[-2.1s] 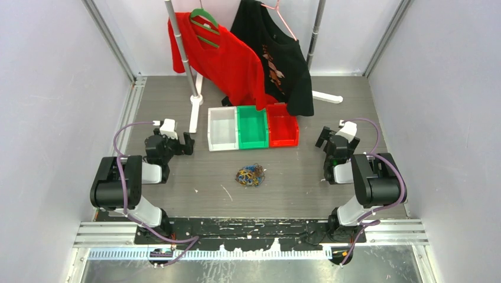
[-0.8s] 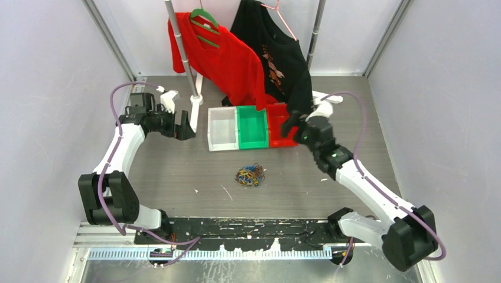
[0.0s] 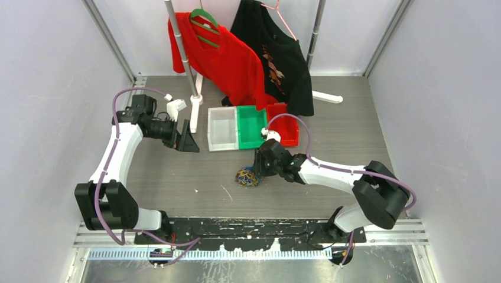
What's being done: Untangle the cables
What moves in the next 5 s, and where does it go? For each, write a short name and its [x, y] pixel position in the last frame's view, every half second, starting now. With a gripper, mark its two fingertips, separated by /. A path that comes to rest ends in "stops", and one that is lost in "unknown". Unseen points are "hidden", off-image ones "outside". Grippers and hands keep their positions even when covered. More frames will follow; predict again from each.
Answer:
yellow cable: [247, 178] [244, 177] [234, 173] [226, 170] [219, 168] [220, 173] [227, 175] [228, 181] [223, 185] [216, 191] [227, 192]
blue cable: [249, 176] [245, 174] [235, 170] [227, 169] [221, 168] [222, 172] [229, 173] [230, 179] [224, 183] [217, 188] [228, 189]
brown cable: [250, 176] [246, 174] [236, 169] [228, 165] [222, 162] [222, 163] [228, 164] [226, 170] [221, 173] [220, 177] [228, 177]
brown cable: [248, 177] [245, 175] [235, 171] [227, 168] [221, 166] [221, 170] [228, 170] [228, 176] [223, 180] [218, 185] [228, 186]
robot's left gripper: [188, 145]/[199, 150] [193, 148]/[204, 154] [204, 152]/[212, 159] [211, 153]/[217, 159] [216, 158]/[220, 162] [217, 162]/[217, 162] [209, 155]/[214, 161] [213, 159]/[217, 165] [216, 161]/[217, 162] [213, 164]/[213, 165] [208, 161]/[208, 162]
robot's right gripper: [253, 170]/[261, 169] [249, 166]/[250, 166] [234, 158]/[234, 157] [222, 151]/[222, 151] [215, 148]/[215, 148] [219, 141]/[219, 141] [232, 144]/[233, 144] [217, 152]/[217, 152] [214, 155]/[214, 155] [222, 161]/[222, 161] [228, 164]/[228, 164]

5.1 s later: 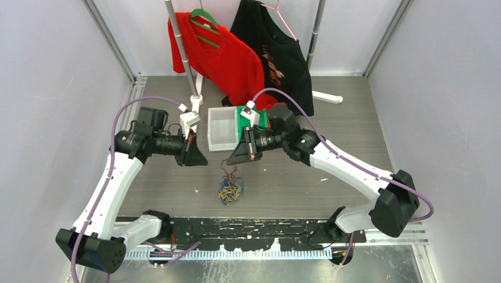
yellow cable: [229, 192] [223, 183] [220, 175] [224, 177] [222, 182] [227, 188] [225, 188] [225, 188] [221, 183] [212, 182] [210, 183]
blue cable: [230, 189] [225, 180] [222, 173] [226, 176] [226, 180] [233, 184] [230, 184] [230, 184] [222, 180] [213, 177] [210, 177]
brown cable: [229, 177] [224, 169] [220, 162] [221, 161] [217, 166] [215, 168] [214, 165] [213, 163] [207, 158] [211, 139] [199, 122]
brown cable: [230, 186] [224, 177] [221, 170] [223, 171] [222, 177] [225, 182] [224, 181] [224, 182] [219, 182] [208, 179] [203, 184]
robot's left gripper: [207, 161]/[208, 162] [211, 167]/[217, 172] [214, 161]/[218, 165] [212, 164]/[213, 164] [199, 158]/[200, 159] [199, 146]/[199, 147] [198, 141]/[198, 141] [196, 142]/[196, 143] [196, 133]/[196, 133] [195, 103]/[195, 104] [185, 89]/[185, 89]
robot's right gripper: [228, 163]/[228, 163] [224, 154]/[224, 154] [214, 144]/[214, 144] [214, 142]/[214, 142] [230, 152]/[231, 152] [236, 166]/[252, 162] [214, 159]/[229, 147] [209, 152]/[224, 143] [208, 150]/[224, 142] [216, 160]/[232, 154] [220, 167]/[235, 162]

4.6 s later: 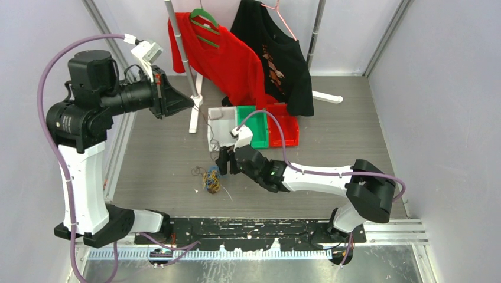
brown cable: [211, 136] [197, 120] [193, 129] [194, 134] [193, 134] [190, 130] [186, 113] [183, 110] [188, 112] [206, 120] [212, 122]
brown cable: [207, 179] [203, 184] [215, 184] [222, 183] stops
robot's left gripper: [194, 101]/[194, 102] [182, 85]/[183, 86] [165, 74]/[166, 75] [178, 89]/[178, 90] [177, 90]/[177, 91] [172, 86]/[173, 87] [140, 56]/[142, 57] [119, 40]/[121, 40] [141, 51]/[143, 52] [185, 78]/[186, 78] [197, 80]/[198, 80]
robot's right gripper: [217, 161]/[233, 155] [221, 168]/[235, 163] [212, 158]/[231, 148] [193, 153]/[207, 138] [189, 161]/[198, 153] [203, 164]/[203, 164] [227, 168]/[227, 168] [239, 167]/[239, 167] [245, 166]/[245, 166] [229, 127]/[229, 127] [231, 113]/[243, 114]

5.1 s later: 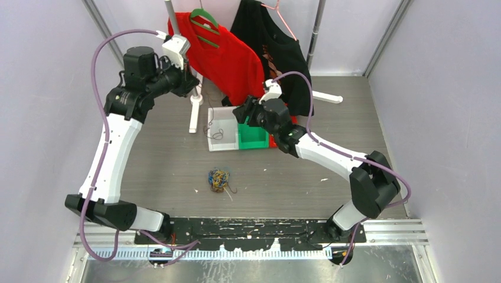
brown cable: [213, 123] [218, 127] [222, 129] stops
robot's left gripper: [198, 80]/[199, 80] [201, 74]/[202, 74] [218, 99]/[219, 99] [215, 111]/[215, 112] [212, 106]/[220, 117] [222, 133]/[228, 144] [216, 120]/[222, 130] [208, 117]/[220, 135] [204, 163]/[212, 175] [210, 169]/[214, 177] [215, 171]/[215, 172]
robot's right gripper: [234, 111]/[246, 112] [249, 118]/[262, 118] [261, 125]/[275, 126] [265, 131]/[278, 132] [265, 134]/[278, 135] [265, 139]/[277, 139] [265, 153]/[276, 152] [241, 166]/[252, 163] [226, 176]/[236, 174] [232, 178]/[242, 177] [241, 173]/[249, 172]

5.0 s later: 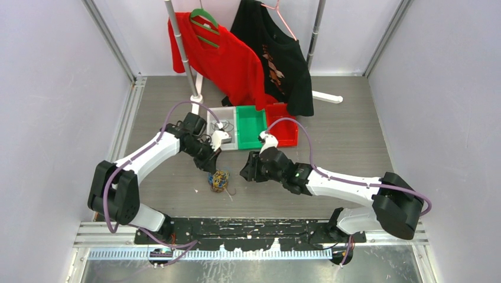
yellow cable: [219, 181] [215, 172] [206, 179] [212, 178] [217, 180] [218, 182] [217, 174] [221, 156] [225, 146] [222, 171] [217, 169]
blue cable: [218, 180] [212, 171] [204, 178] [211, 176] [217, 178] [221, 182] [220, 177] [223, 159] [225, 150] [226, 174] [222, 170]
brown cable: [222, 184] [216, 171] [209, 169] [213, 166] [216, 157] [217, 149] [217, 142] [222, 132] [224, 126] [222, 134] [222, 133]
robot's left gripper: [215, 171]/[215, 172] [212, 158]/[213, 159] [213, 150]/[213, 150] [216, 141]/[216, 142] [220, 129]/[220, 130] [213, 100]/[214, 101] [211, 98]/[212, 99] [215, 104]/[216, 105] stops
robot's right gripper: [241, 173]/[250, 172] [229, 165]/[245, 161] [218, 165]/[233, 154] [209, 150]/[224, 141] [204, 151]/[219, 143] [212, 161]/[226, 156] [222, 164]/[238, 157] [216, 164]/[230, 152] [212, 151]/[223, 143] [218, 159]/[229, 151] [206, 152]/[214, 147]

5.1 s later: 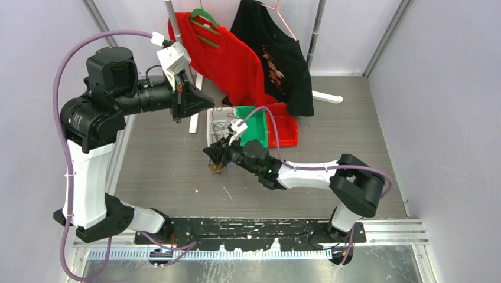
yellow cable: [216, 166] [222, 173] [225, 183] [223, 182] [222, 180] [224, 175] stops
blue cable: [220, 167] [225, 174] [228, 186] [228, 187] [227, 185] [228, 181] stops
brown cable: [222, 131] [216, 120] [184, 89] [155, 85] [114, 77] [142, 89] [221, 84] [211, 88] [214, 85] [210, 67] [205, 48]
robot's left gripper: [215, 102]/[215, 103] [202, 74]/[203, 75] outside outside outside outside [195, 31]/[196, 32] [216, 41]/[217, 42] [215, 38]/[216, 38] [204, 13]/[205, 14] outside
robot's right gripper: [204, 149]/[210, 144] [209, 160]/[216, 156] [217, 168]/[224, 165] [217, 170]/[226, 166] [219, 172]/[229, 168] [220, 157]/[236, 153] [251, 120]/[269, 122] [266, 124]/[285, 127] [272, 126]/[291, 129] stops

